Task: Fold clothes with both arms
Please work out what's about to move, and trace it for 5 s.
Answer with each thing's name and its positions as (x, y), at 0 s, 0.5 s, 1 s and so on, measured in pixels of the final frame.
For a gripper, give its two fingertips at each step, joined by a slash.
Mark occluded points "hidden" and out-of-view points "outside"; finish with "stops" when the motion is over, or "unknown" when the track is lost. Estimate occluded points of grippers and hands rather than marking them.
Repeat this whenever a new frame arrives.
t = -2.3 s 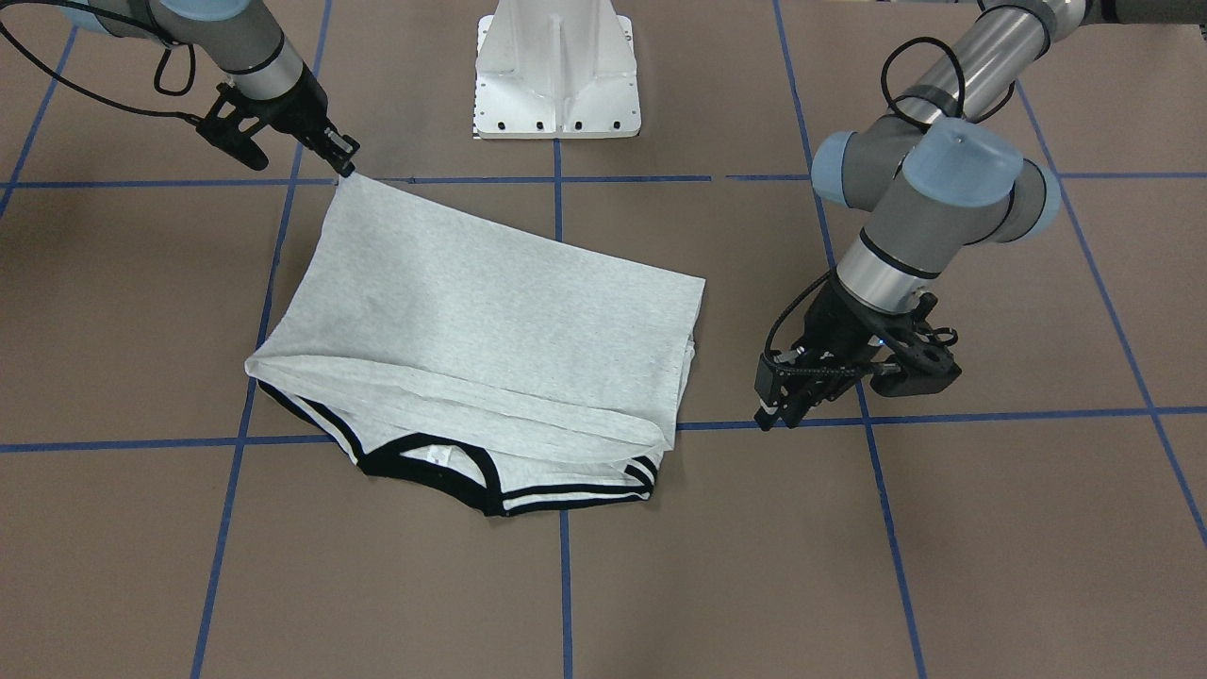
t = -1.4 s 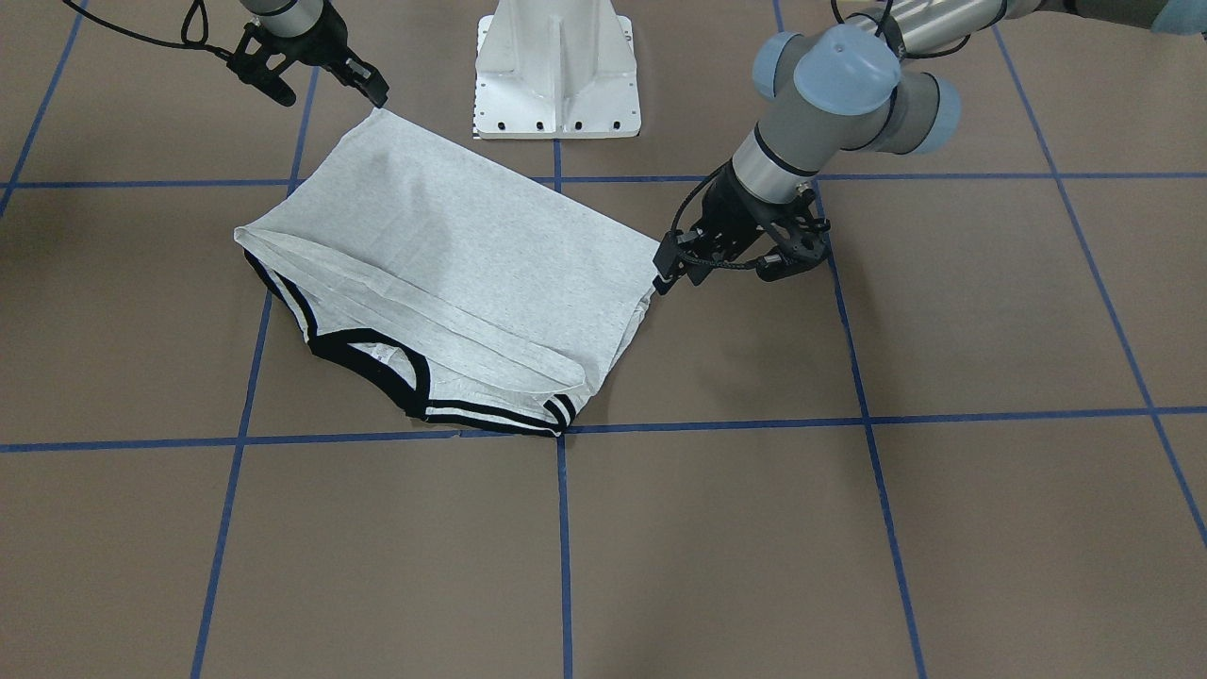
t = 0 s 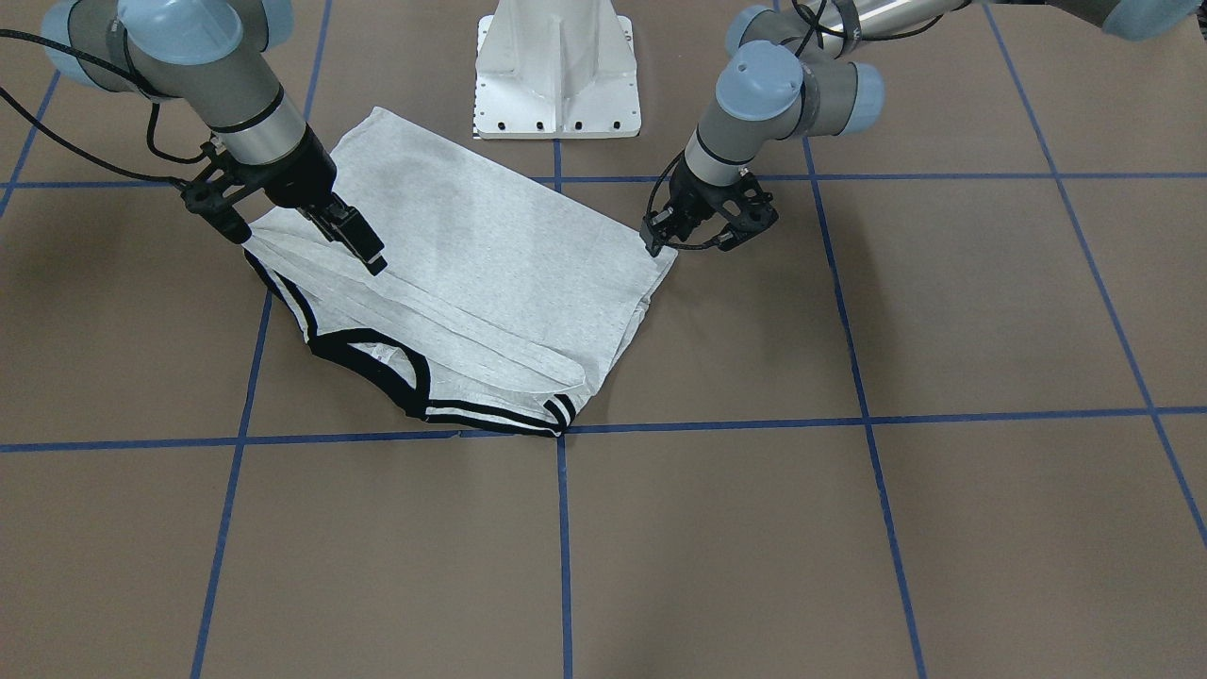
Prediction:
grey T-shirt with black trim: (453, 277) (458, 277) (462, 277) (489, 310) (524, 357) (559, 405) (569, 418) stops
robot's left gripper: (677, 242)/(650, 256) (676, 246)/(651, 259) (673, 260)/(667, 263) (707, 297)/(706, 297) (734, 403)/(733, 403) (722, 545)/(721, 545) (720, 564)/(700, 572) (763, 470)/(731, 477) (781, 449)/(750, 456) stops
robot's right gripper: (380, 270)/(339, 240) (379, 271)/(339, 240) (379, 273)/(338, 242) (380, 273)/(339, 242) (381, 272)/(340, 241) (381, 272)/(340, 242) (401, 275)/(358, 246) (470, 270)/(416, 254) (504, 250)/(440, 255) (507, 263)/(445, 274) (471, 281)/(410, 296)

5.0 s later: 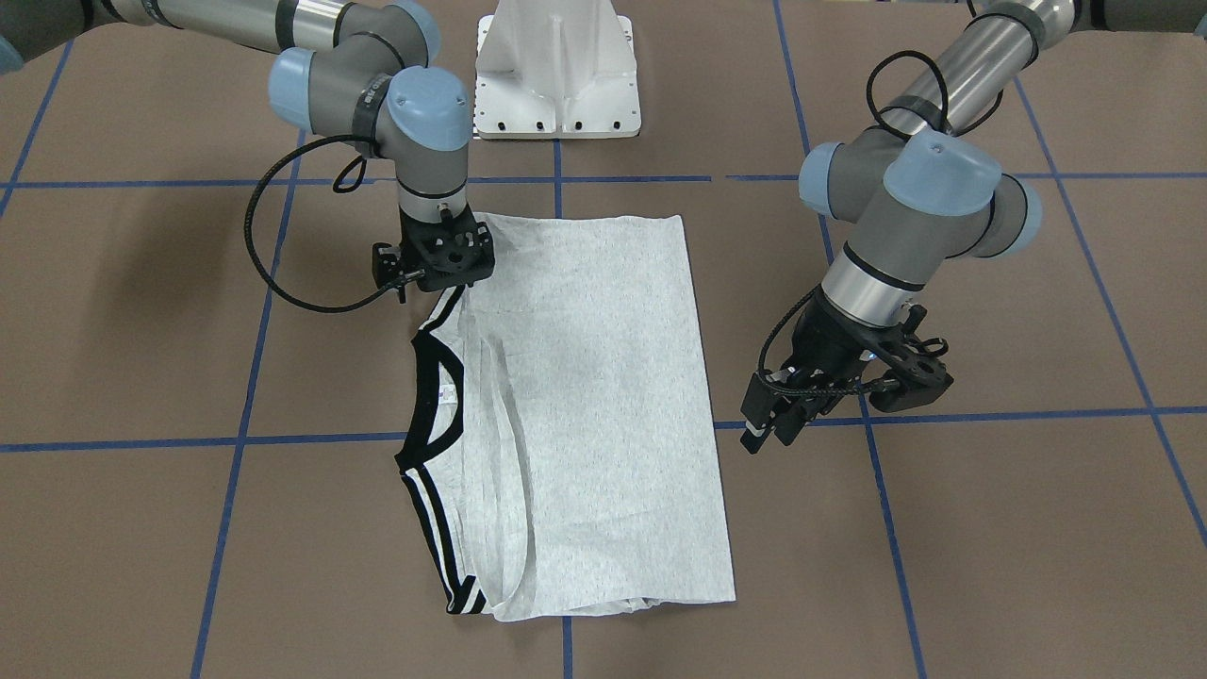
robot's left gripper: (780, 444)/(747, 451) (778, 442)/(746, 449) (793, 421)/(761, 427) (800, 407)/(769, 413) (798, 404)/(767, 409) (788, 392)/(757, 397) (782, 381)/(751, 385) (781, 379)/(750, 383) stops
robot's right gripper: (466, 284)/(405, 299) (408, 304)/(341, 323) (465, 321)/(396, 338) (523, 376)/(457, 394) (474, 432)/(405, 447) (434, 453)/(359, 466) (452, 379)/(384, 369) (492, 309)/(447, 278) (489, 270)/(453, 238) (494, 255)/(460, 223) (499, 253)/(466, 222)

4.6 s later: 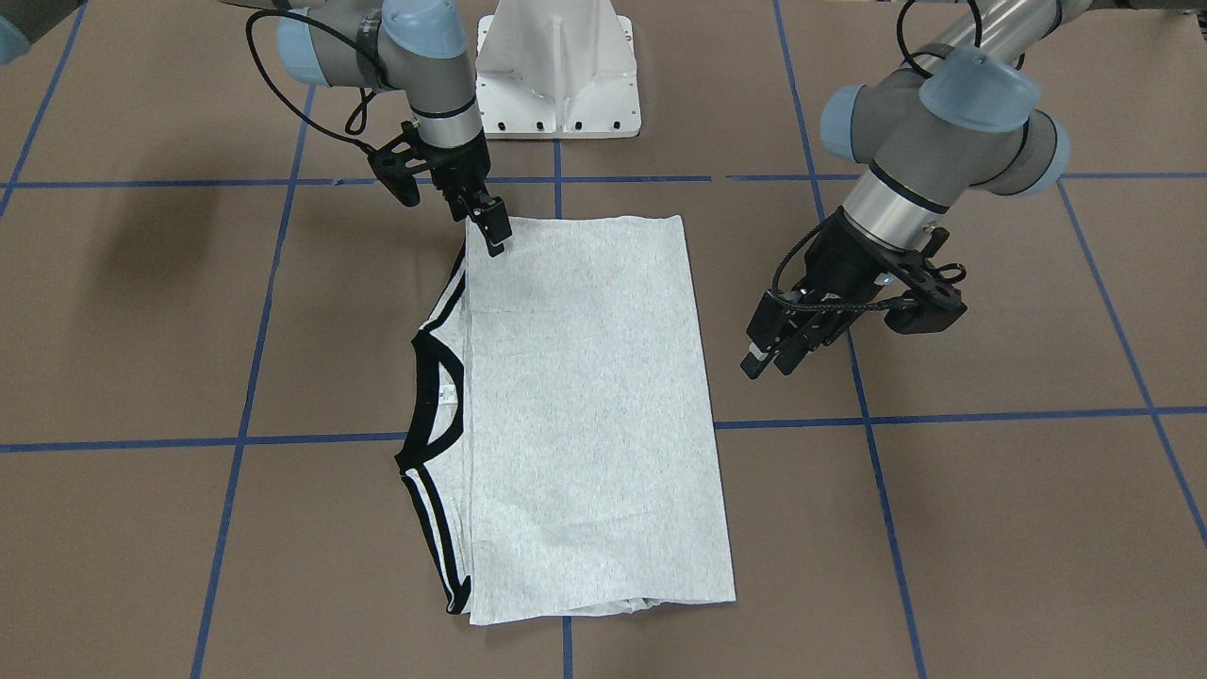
grey T-shirt with black trim: (570, 419) (570, 419) (570, 419) (569, 418) (567, 410) (564, 402) (562, 396) (561, 394) (561, 393) (558, 385) (553, 364)
robot's left gripper: (779, 373)/(747, 377) (784, 372)/(753, 375) (784, 371)/(753, 375) (784, 371)/(752, 374) (779, 367)/(748, 370) (716, 294)/(689, 298) (663, 224)/(640, 232) (662, 205)/(640, 216) (668, 197)/(646, 209) (668, 199)/(651, 208) (653, 199)/(653, 200)
robot's right gripper: (496, 254)/(462, 222) (500, 254)/(468, 223) (506, 260)/(475, 229) (496, 250)/(488, 242) (492, 239)/(490, 236) (489, 222)/(486, 220) stops

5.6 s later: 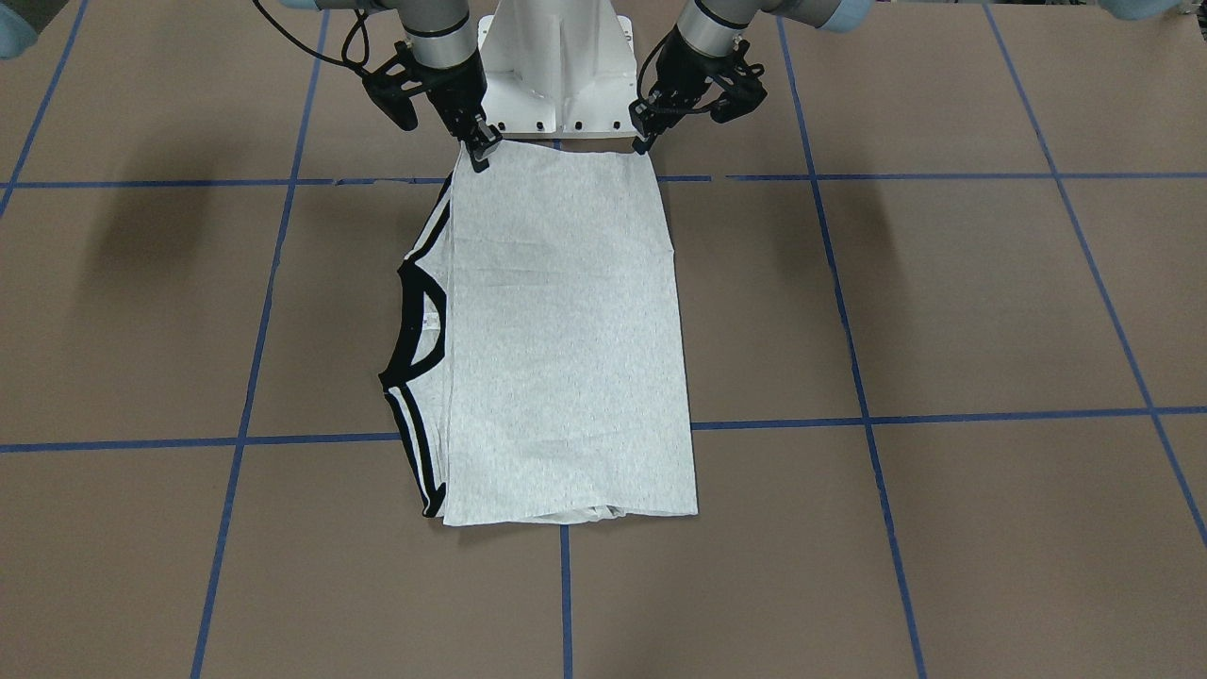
grey T-shirt with black trim: (547, 339) (542, 324) (540, 336) (541, 367) (540, 378) (540, 389) stops
robot's left gripper: (637, 155)/(636, 155) (634, 124)/(633, 124) (636, 198)/(636, 198) (655, 272)/(655, 272) (657, 342)/(656, 342) (670, 411)/(669, 412) (737, 464)/(705, 474) (773, 477)/(737, 482) (924, 465)/(878, 458) (1144, 432)/(1065, 408) outside
robot's right gripper: (481, 169)/(478, 167) (473, 149)/(471, 146) (446, 211)/(443, 208) (443, 291)/(440, 287) (460, 352)/(457, 348) (461, 417)/(451, 406) (409, 520)/(362, 481) (315, 546)/(250, 508) (129, 513)/(49, 501) outside outside

